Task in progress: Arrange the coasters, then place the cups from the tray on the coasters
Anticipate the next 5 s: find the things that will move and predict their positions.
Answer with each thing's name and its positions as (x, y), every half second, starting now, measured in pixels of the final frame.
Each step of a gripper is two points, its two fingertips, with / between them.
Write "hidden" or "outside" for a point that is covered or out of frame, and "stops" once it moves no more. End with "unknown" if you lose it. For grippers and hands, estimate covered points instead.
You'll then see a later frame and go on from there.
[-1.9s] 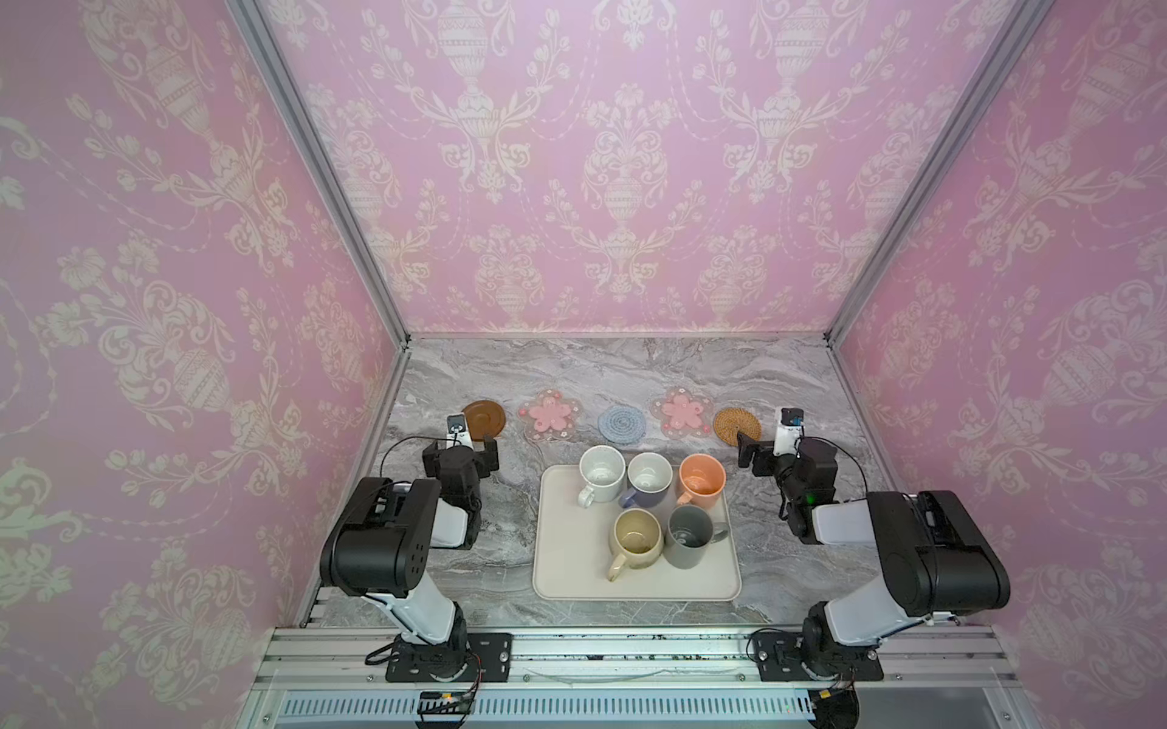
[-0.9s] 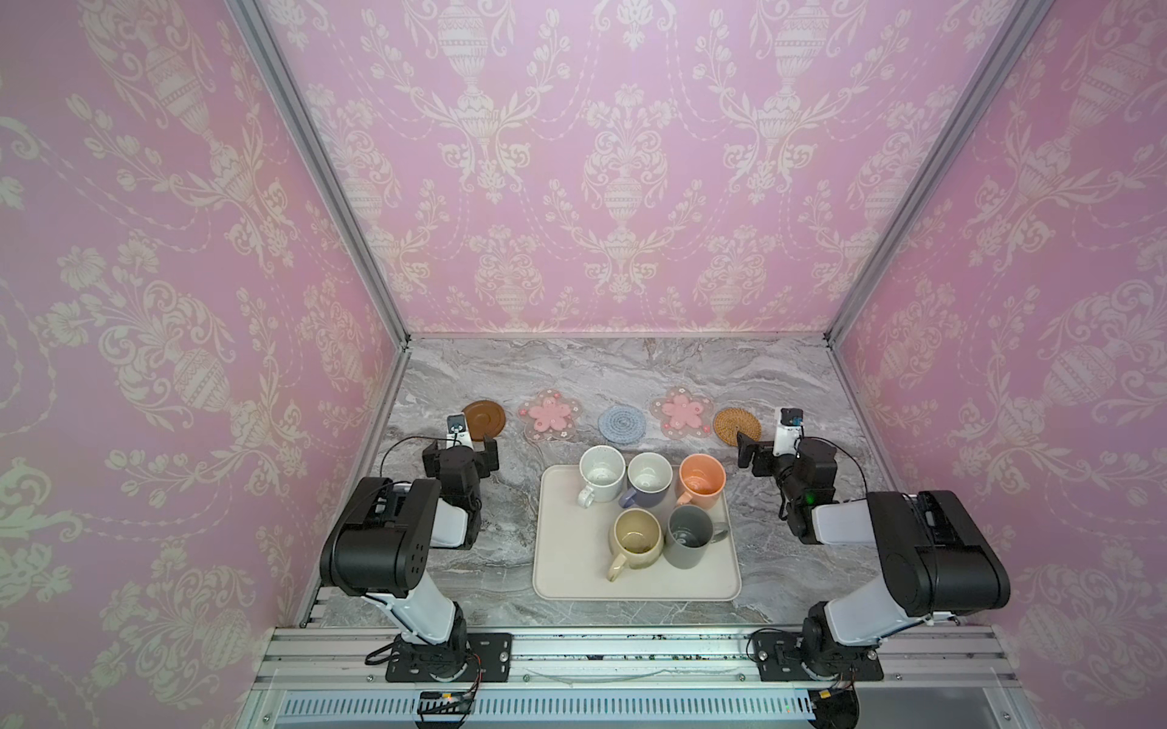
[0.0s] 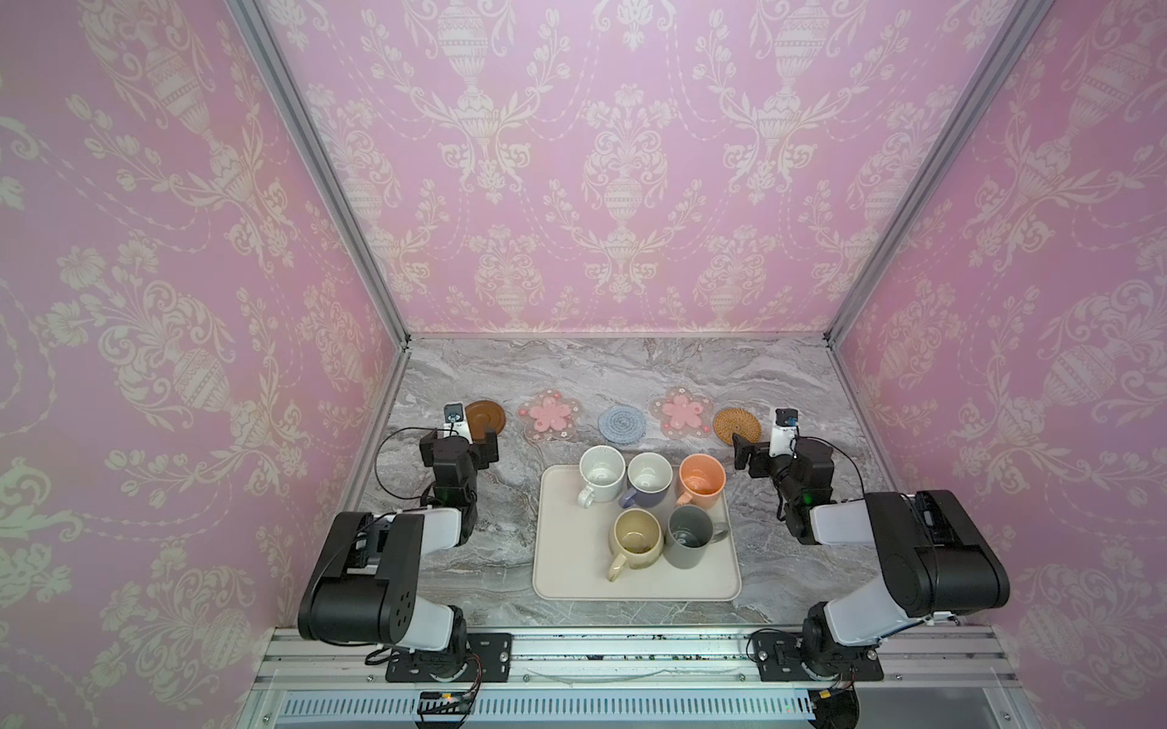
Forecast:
dark brown round coaster: (483, 419) (483, 419) (483, 419) (483, 419) (483, 419) (483, 419) (483, 419) (485, 409) (490, 388) (494, 374) (494, 373)
robot's left gripper: (438, 431)/(484, 426) (435, 410)/(470, 403) (443, 424)/(459, 418) (455, 430)/(470, 424) (461, 427)/(476, 422) (474, 423)/(481, 421) (481, 422)/(485, 420) (482, 403)/(485, 402) (487, 380)/(489, 378) (492, 367)/(497, 364) (482, 350)/(491, 345)
robot's right gripper: (735, 435)/(776, 432) (735, 435)/(777, 432) (742, 432)/(785, 433) (752, 395)/(797, 396) (685, 392)/(723, 383) (640, 395)/(675, 382) (634, 392)/(668, 381) (632, 393)/(667, 384) (636, 399)/(669, 390) (624, 410)/(656, 401) (619, 413)/(643, 406)

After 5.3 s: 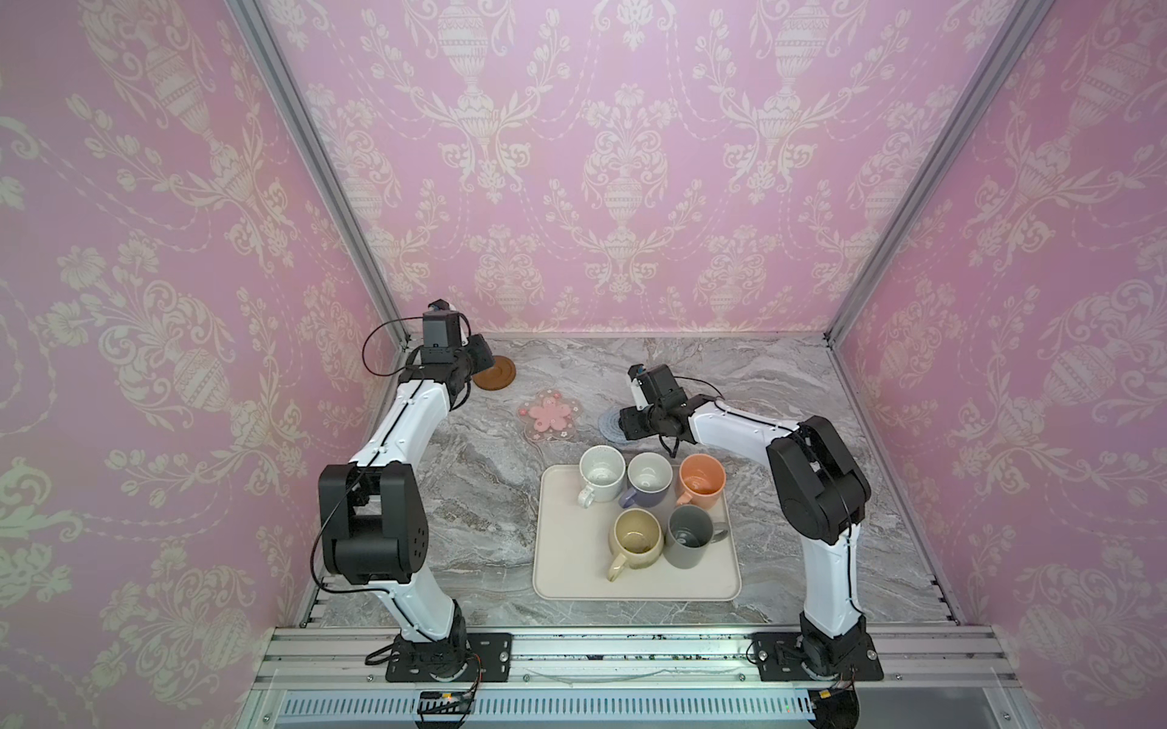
light blue round coaster: (622, 425) (619, 421) (610, 409) (612, 394) (622, 384) stops
robot's left gripper: (473, 352)/(484, 347) (458, 380)/(471, 375) (458, 382)/(472, 376) (463, 393)/(477, 387) (468, 396)/(480, 389) (469, 393)/(481, 386) (467, 392)/(478, 385) (458, 395)/(471, 388) stops
robot's right gripper: (620, 423)/(641, 418) (614, 422)/(629, 420) (604, 406)/(617, 404) (609, 387)/(622, 387) (627, 371)/(638, 374) (624, 363)/(633, 368) (632, 357)/(646, 361) (697, 377)/(712, 382) (737, 414)/(748, 418) (734, 436)/(742, 438) (735, 433)/(742, 435)

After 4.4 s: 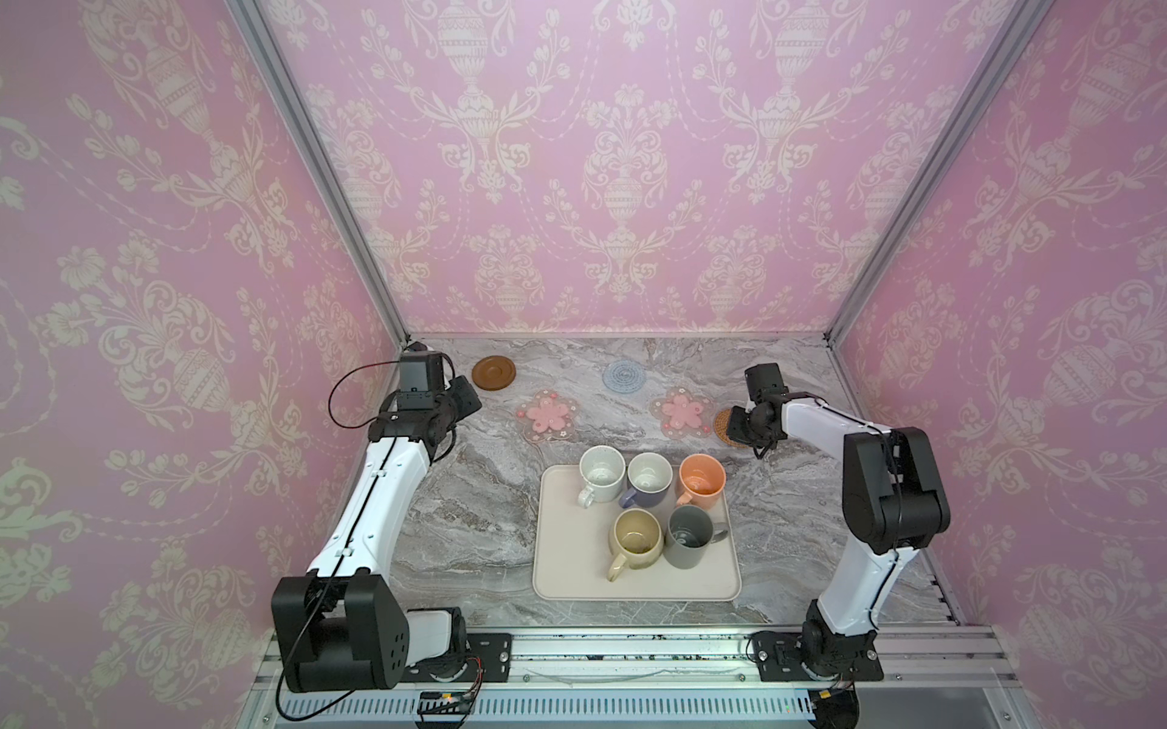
tan round coaster: (737, 426) (737, 422) (736, 415) (732, 395) (729, 382) stops
robot's left gripper: (457, 398)/(471, 391) (458, 400)/(471, 393) (459, 404)/(472, 396) (460, 406)/(473, 398) (463, 409)/(476, 401) (467, 409)/(480, 402) (481, 413)/(494, 406) (499, 409)/(512, 403) (503, 409)/(516, 403) (504, 414)/(518, 407) (497, 418)/(511, 409)
robot's right gripper: (734, 434)/(742, 436) (735, 435)/(742, 437) (733, 425)/(740, 427) (729, 405)/(735, 407) (723, 391)/(729, 393) (721, 381)/(727, 384) (717, 377)/(726, 382) (722, 371)/(737, 377) (721, 398)/(732, 403) (681, 409)/(696, 414) (608, 395)/(626, 399)

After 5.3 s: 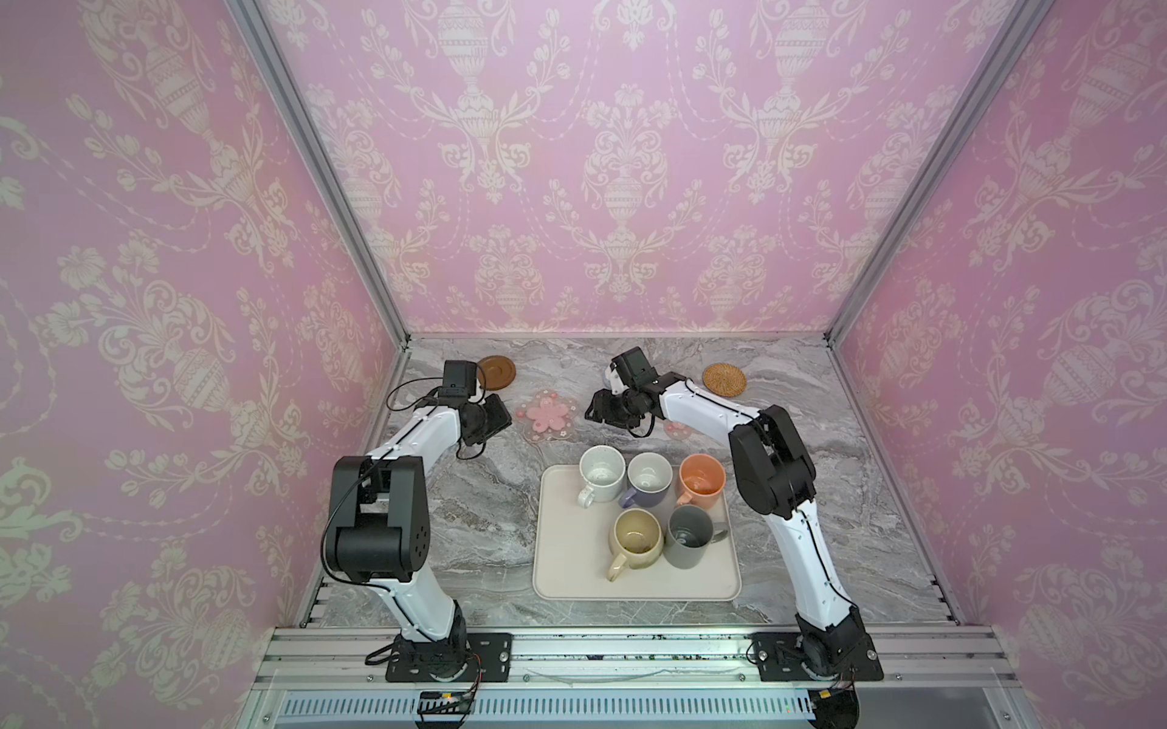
pink flower coaster: (549, 414) (549, 414) (549, 414) (545, 414) (543, 416) (530, 426) (514, 433) (505, 436) stops
robot's left gripper: (496, 427)/(510, 418) (500, 434)/(514, 424) (505, 431)/(517, 420) (513, 423)/(523, 412) (513, 427)/(524, 416) (505, 441)/(516, 430) (486, 451)/(499, 439) (480, 450)/(492, 438) stops
robot's right gripper: (586, 414)/(605, 418) (575, 413)/(593, 418) (561, 414)/(578, 419) (549, 419)/(567, 424) (547, 421)/(565, 426) (537, 430)/(555, 433) (518, 431)/(535, 435) (513, 432)/(529, 438) (510, 431)/(526, 437) (499, 441)/(515, 446) (505, 448)/(522, 453)

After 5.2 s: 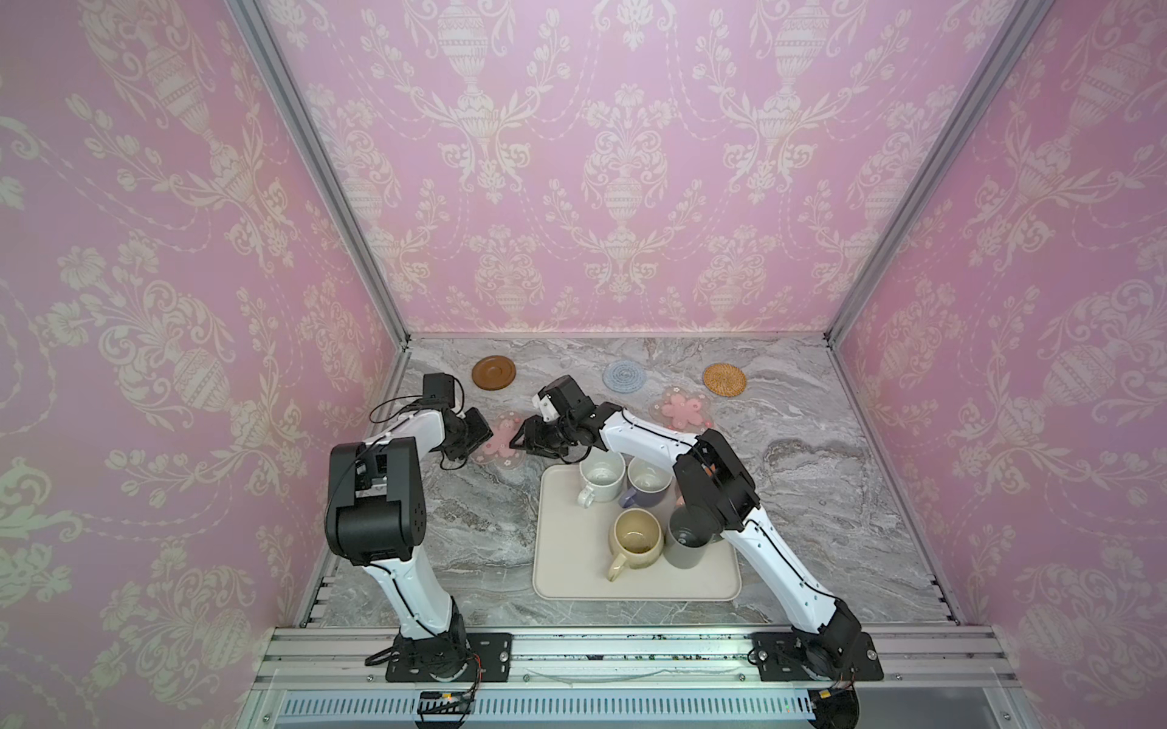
robot's left gripper: (477, 445)/(491, 433) (465, 440)/(480, 428) (466, 449)/(481, 438) (469, 438)/(483, 427) (471, 434)/(484, 422) (466, 436)/(480, 424) (463, 406)/(479, 396) (528, 393)/(546, 385) (593, 405)/(610, 399) (635, 407)/(651, 402) (641, 409)/(657, 404)
robot's right gripper: (511, 444)/(528, 449) (512, 442)/(528, 448) (509, 440)/(525, 446) (507, 435)/(522, 442) (512, 421)/(527, 429) (518, 421)/(534, 429) (554, 382)/(570, 389) (635, 378)/(652, 387) (696, 386)/(712, 398) (719, 401)/(734, 414) (711, 413)/(725, 426)

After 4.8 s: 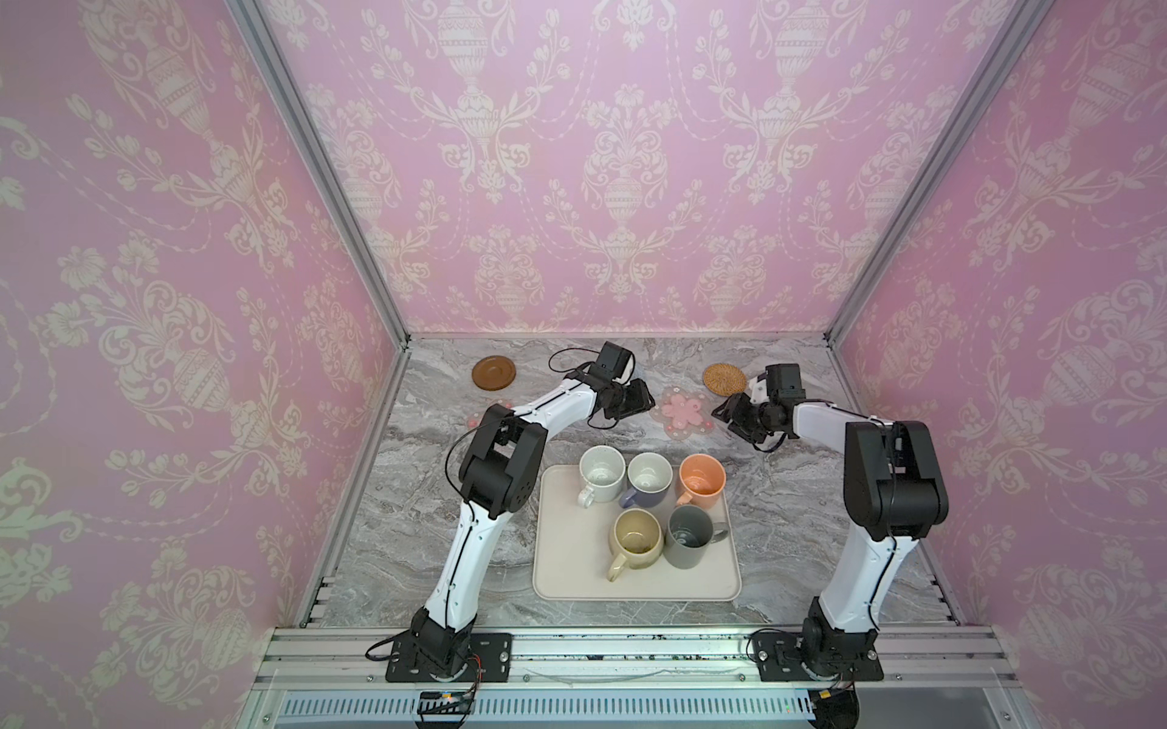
pink flower coaster: (682, 412) (682, 412) (682, 413) (681, 417) (684, 422) (696, 427) (711, 433) (723, 434) (733, 434) stops
robot's left gripper: (638, 408)/(654, 403) (642, 411)/(659, 405) (644, 410)/(661, 404) (646, 411)/(662, 404) (655, 416)/(671, 409) (670, 426)/(686, 420) (686, 436)/(703, 430) (700, 437)/(717, 431) (710, 438)/(727, 432) stops
robot's right gripper: (713, 412)/(729, 425) (706, 406)/(720, 419) (697, 405)/(710, 417) (693, 412)/(707, 423) (697, 423)/(713, 434) (705, 429)/(721, 440) (721, 434)/(738, 446) (734, 436)/(752, 450) (742, 436)/(760, 450) stops

